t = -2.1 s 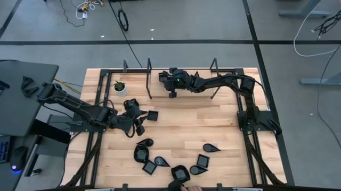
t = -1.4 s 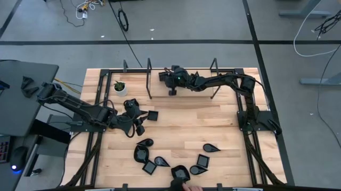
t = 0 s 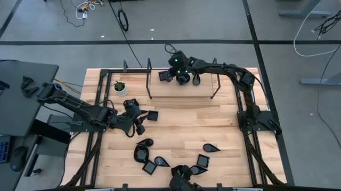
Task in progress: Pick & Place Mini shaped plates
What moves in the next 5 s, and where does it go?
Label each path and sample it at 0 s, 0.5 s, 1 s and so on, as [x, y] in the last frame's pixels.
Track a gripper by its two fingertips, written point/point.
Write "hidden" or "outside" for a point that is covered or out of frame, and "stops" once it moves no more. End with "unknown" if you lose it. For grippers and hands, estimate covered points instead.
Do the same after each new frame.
robot's right gripper: [167, 72]/[167, 72] [167, 77]/[168, 76] [165, 78]/[165, 78] [164, 77]/[164, 77] [163, 75]/[163, 75] [166, 78]/[166, 78] [169, 82]/[169, 82] [168, 79]/[168, 79] [171, 83]/[171, 83] [172, 82]/[172, 82] [169, 74]/[169, 74]

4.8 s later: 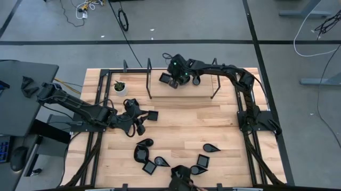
robot's right gripper: [170, 76]/[170, 76] [169, 75]/[169, 75] [165, 78]/[165, 78] [166, 81]/[166, 81] [165, 85]/[165, 84] [166, 85]/[166, 85] [171, 85]/[171, 84] [171, 85]/[171, 84] [172, 87]/[172, 87] [168, 80]/[168, 80] [167, 79]/[167, 78]

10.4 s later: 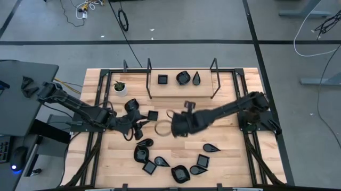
black teardrop mini plate: [211, 148] [211, 148] [211, 148] [211, 148] [211, 148] [210, 148] [208, 147] [204, 146] hidden hidden hidden
robot's right gripper: [180, 115]/[180, 115] [197, 136]/[197, 136] [213, 168]/[218, 165] [215, 158]/[219, 157] [211, 141]/[215, 140] [209, 140]/[211, 138] [203, 144]/[205, 142] [203, 143]/[203, 143] [188, 121]/[188, 121] [193, 76]/[194, 76] [195, 75]/[196, 75]

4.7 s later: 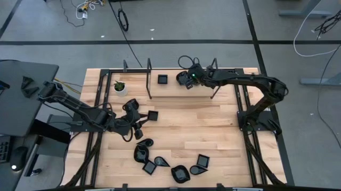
black leaf-shaped dish: [181, 174] [181, 174] [181, 174] [181, 174] [181, 174] [181, 174] [181, 174] [181, 174] [181, 174] [180, 174] [180, 154]
robot's right gripper: [194, 75]/[194, 75] [197, 75]/[197, 75] [197, 76]/[198, 75] [197, 76]/[198, 76] [196, 76]/[199, 75] [192, 78]/[195, 76] [178, 87]/[179, 86] [177, 143]/[177, 141] [177, 170]/[175, 164] [178, 170]/[177, 166] [176, 165]/[176, 165]

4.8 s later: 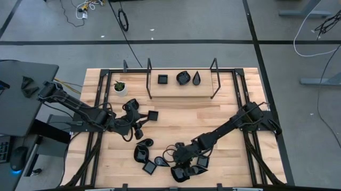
black leaf-shaped dish: [180, 173] [179, 124] [179, 84] [181, 81] [183, 79] stops
robot's right gripper: [176, 167]/[176, 166] [174, 141]/[174, 141] [187, 75]/[187, 75] [188, 73]/[188, 72] [187, 74]/[189, 73] [177, 81]/[180, 78] [168, 103]/[169, 102] [163, 135]/[163, 133] [148, 128]/[149, 122] [150, 124]/[150, 120] [151, 123]/[151, 119]

